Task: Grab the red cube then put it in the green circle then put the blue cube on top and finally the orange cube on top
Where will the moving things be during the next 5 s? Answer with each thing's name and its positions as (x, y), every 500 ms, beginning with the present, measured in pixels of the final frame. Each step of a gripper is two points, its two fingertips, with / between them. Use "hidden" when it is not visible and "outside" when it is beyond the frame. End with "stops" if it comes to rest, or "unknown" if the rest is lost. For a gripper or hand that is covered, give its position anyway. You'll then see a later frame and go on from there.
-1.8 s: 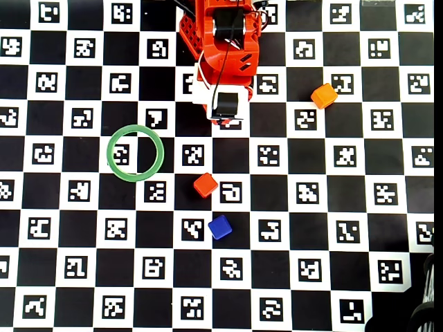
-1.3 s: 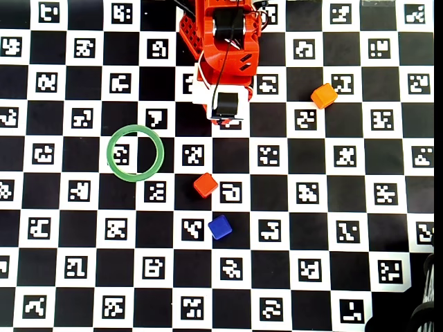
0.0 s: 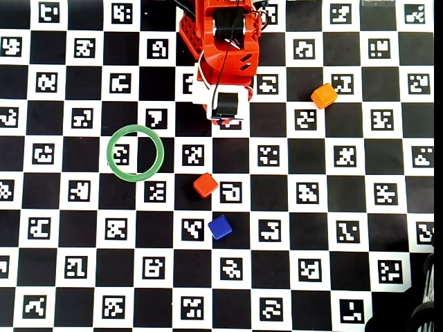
red robot gripper: (219, 122)/(224, 123) (219, 122)/(224, 123) (219, 122)/(224, 123) (219, 122)/(224, 123) (221, 122)/(226, 122) (225, 121)/(230, 121) (228, 100)/(233, 101) (236, 93)/(240, 97) (233, 121)/(235, 126) (223, 151)/(223, 171) (218, 164)/(216, 202)

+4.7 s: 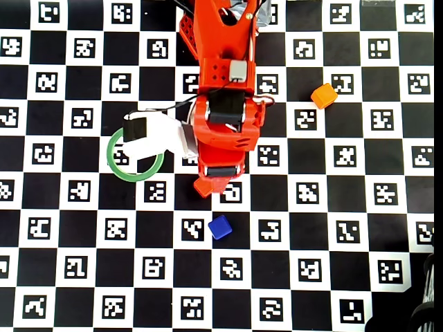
red robot gripper: (219, 163)/(219, 192) (217, 165)/(215, 208) (213, 165)/(209, 208) (208, 168)/(204, 210) (207, 169)/(202, 210) (207, 171)/(201, 214) (207, 172)/(198, 216) (209, 173)/(195, 218) (211, 174)/(187, 218) (215, 176)/(184, 216) (220, 176)/(186, 213)

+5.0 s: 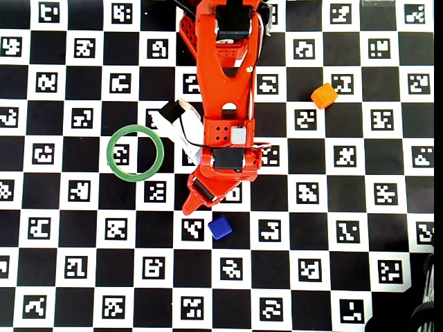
red robot gripper: (220, 176)/(186, 213) (217, 177)/(186, 212) (214, 177)/(186, 210) (212, 177)/(186, 208) (210, 177)/(192, 202) (204, 172)/(191, 195) (195, 165)/(185, 187) (186, 157)/(178, 178) (171, 144)/(166, 166) (158, 131)/(156, 153) (152, 129)/(151, 150)

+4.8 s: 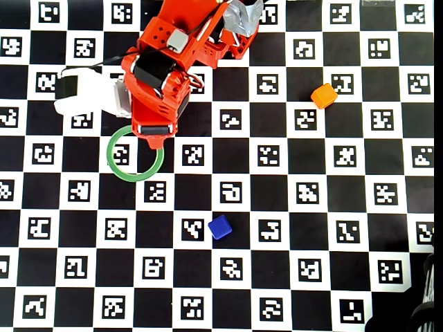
red robot gripper: (156, 125)/(156, 147) (145, 134)/(144, 155) (136, 141)/(135, 161) (135, 143)/(133, 163) (133, 145)/(132, 165) (133, 146)/(132, 166) (136, 147)/(135, 167) (136, 147)/(136, 167) stops

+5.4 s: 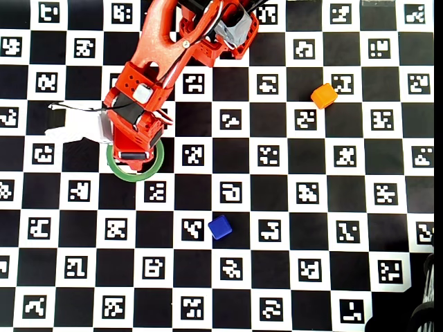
red robot gripper: (136, 148)/(136, 168) (135, 148)/(134, 172) (135, 147)/(132, 183) (135, 144)/(132, 183) (128, 140)/(123, 185) (145, 133)/(140, 178) (175, 140)/(169, 192) (200, 168)/(194, 222) (214, 197)/(209, 252) (220, 209)/(217, 263) (220, 211)/(218, 264)

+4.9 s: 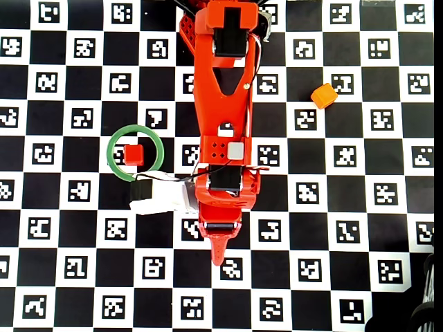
red robot gripper: (219, 211)/(217, 264) (222, 212)/(221, 264) (224, 214)/(223, 265) (222, 214)/(227, 264) (219, 215)/(231, 266) (217, 216)/(237, 265) (216, 217)/(240, 265) (215, 217)/(235, 257) (216, 215)/(226, 237) (219, 202)/(227, 222) (226, 181)/(232, 201)

